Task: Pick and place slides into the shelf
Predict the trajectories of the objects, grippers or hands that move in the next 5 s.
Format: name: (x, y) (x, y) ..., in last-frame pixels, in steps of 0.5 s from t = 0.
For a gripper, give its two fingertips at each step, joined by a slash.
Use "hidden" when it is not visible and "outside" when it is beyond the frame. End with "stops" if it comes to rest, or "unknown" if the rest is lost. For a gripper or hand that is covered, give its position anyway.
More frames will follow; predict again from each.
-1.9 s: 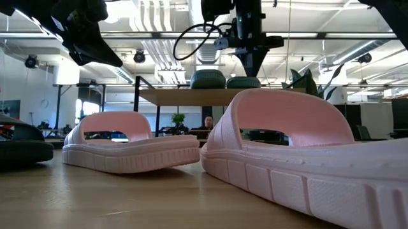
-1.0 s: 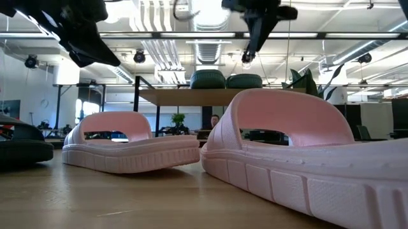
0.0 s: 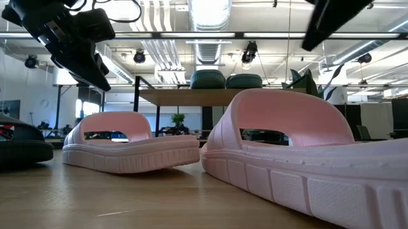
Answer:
pink slide sandal: (312, 159) (312, 159) (314, 148) (320, 95) (321, 105) (326, 128) (319, 137) (303, 139) (297, 140) stops
robot's left gripper: (107, 86)/(107, 86) (108, 83)/(108, 83) (108, 83)/(108, 83) (107, 84)/(107, 84) (108, 84)/(108, 84) (108, 85)/(108, 85) (108, 85)/(108, 85) (108, 85)/(108, 85) (108, 84)/(108, 84) (81, 79)/(81, 79) (33, 103)/(33, 103)
robot's right gripper: (323, 33)/(306, 48) (325, 115)/(297, 108) (295, 134)/(284, 123) (282, 126)/(282, 125) (292, 104)/(292, 104) (307, 120)/(307, 120) (307, 135)/(307, 127) (297, 102)/(299, 92) (319, 98)/(326, 91) (359, 80)/(360, 81) (276, 95)/(277, 96)

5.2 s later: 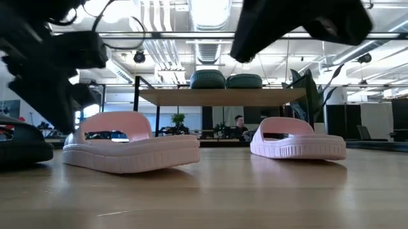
pink slide sandal: (297, 141) (297, 141) (298, 141) (301, 141) (301, 141) (300, 141) (302, 141) (304, 141) (312, 141) (329, 141) (332, 141)
pink slide sandal: (130, 146) (190, 146) (231, 145) (235, 144) (235, 144) (249, 145) (245, 144) (241, 142) (254, 142) (269, 142) (270, 142)
robot's left gripper: (71, 131)/(71, 131) (134, 146)/(134, 146) (186, 145)/(186, 145) (189, 131)/(189, 131) (173, 142)/(173, 142) (200, 149)/(200, 149) (205, 140)/(205, 140) (196, 150)/(196, 150) (219, 144)/(219, 144) (213, 141)/(213, 141) (210, 135)/(210, 135)
robot's right gripper: (236, 60)/(237, 61) (242, 69)/(243, 70) (256, 60)/(257, 60) (279, 46)/(280, 47) (267, 6)/(268, 7) (245, 108)/(247, 109) (243, 141)/(244, 142) (285, 115)/(286, 115) (312, 81)/(313, 82) outside outside

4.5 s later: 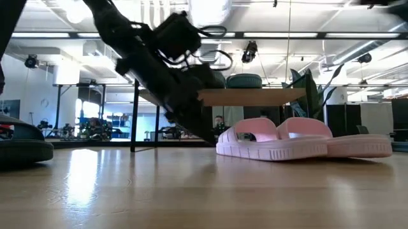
pink slide sandal: (329, 141) (332, 141) (334, 141) (335, 141) (335, 141) (335, 141) (335, 141) (317, 141) stops
pink slide sandal: (269, 142) (270, 142) (271, 142) (270, 142) (270, 142) (269, 142) (269, 142) (261, 141) (261, 141) (260, 141) (257, 140)
robot's left gripper: (213, 141)/(213, 141) (210, 135)/(210, 135) (227, 144)/(227, 144) (206, 143)/(206, 143) (189, 105)/(189, 105) (177, 117)/(177, 117) (176, 118)/(176, 118) (177, 117)/(177, 117) (180, 125)/(180, 125) (224, 149)/(224, 149) (226, 147)/(226, 147)
robot's right gripper: outside outside outside outside outside outside (372, 142)/(372, 142) (345, 145)/(346, 145) (347, 136)/(347, 136) (349, 90)/(350, 90) (385, 87)/(385, 87)

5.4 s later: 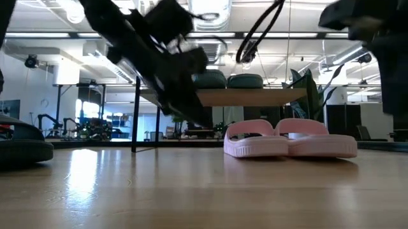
pink slide sandal: (313, 141) (309, 140) (302, 139) stops
pink slide sandal: (255, 140) (255, 140) (255, 140) (253, 140) (245, 139) stops
black slide sandal: (19, 144) (19, 144) (19, 144) (19, 144) (19, 144) (19, 144) (19, 144) (19, 144) (39, 135) (71, 121) (101, 119)
robot's left gripper: (210, 125)/(210, 125) (158, 112)/(158, 112) (153, 116)/(153, 116) (154, 116)/(154, 116) (152, 118)/(152, 118) (100, 73)/(100, 73) outside outside outside (58, 89)/(58, 88) (114, 95)/(114, 94)
robot's right gripper: (394, 117)/(395, 117) (354, 151)/(355, 151) (326, 144)/(326, 143) (284, 154)/(285, 154) (261, 148)/(261, 148) (268, 127)/(269, 127) (300, 112)/(301, 113) (300, 105)/(301, 106) (302, 104)/(303, 105) (303, 104)/(304, 105) (287, 99)/(288, 100)

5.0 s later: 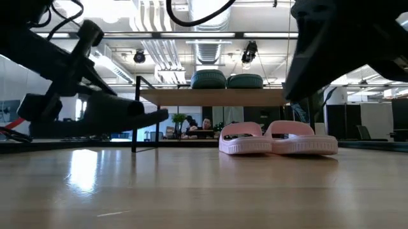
black slide sandal: (101, 119) (104, 141) (104, 122) (91, 127) (88, 143) (88, 143) (94, 142) (99, 142) (105, 142) (112, 142) (112, 142)
robot's left gripper: (114, 95)/(114, 94) (121, 123)/(129, 110) (119, 94)/(130, 67) (91, 110)/(101, 89) (75, 107)/(76, 95) (43, 132)/(36, 131) (53, 141)/(42, 137) (82, 134)/(79, 135) (116, 136)/(117, 137) (100, 120)/(98, 118) (60, 124)/(47, 116)
robot's right gripper: (287, 99)/(288, 100) (270, 88)/(271, 89) (270, 87)/(271, 88) (275, 93)/(276, 94) (276, 94)/(277, 95) (279, 96)/(280, 97) (263, 86)/(264, 87) (204, 68)/(204, 69) (184, 65)/(185, 66) (181, 73)/(182, 74) (113, 100)/(114, 100)

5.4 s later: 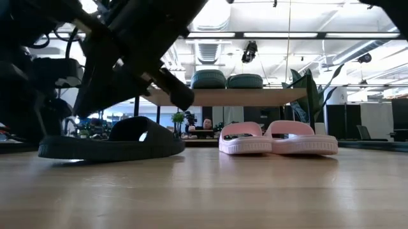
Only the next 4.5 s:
black slide sandal: (113, 142) (119, 142) (128, 142) (138, 141) stops
robot's left gripper: (60, 149)/(46, 146) (74, 151)/(61, 148) (95, 143)/(89, 141) (100, 142)/(95, 140) (99, 145)/(93, 141) outside outside outside outside outside
robot's right gripper: (80, 114)/(82, 114) (116, 132)/(117, 133) (133, 133)/(134, 133) (137, 132)/(138, 132) (122, 112)/(123, 112) (97, 96)/(98, 96) (88, 85)/(99, 91) (109, 77)/(146, 94) (168, 17)/(199, 34) outside/(250, 0)

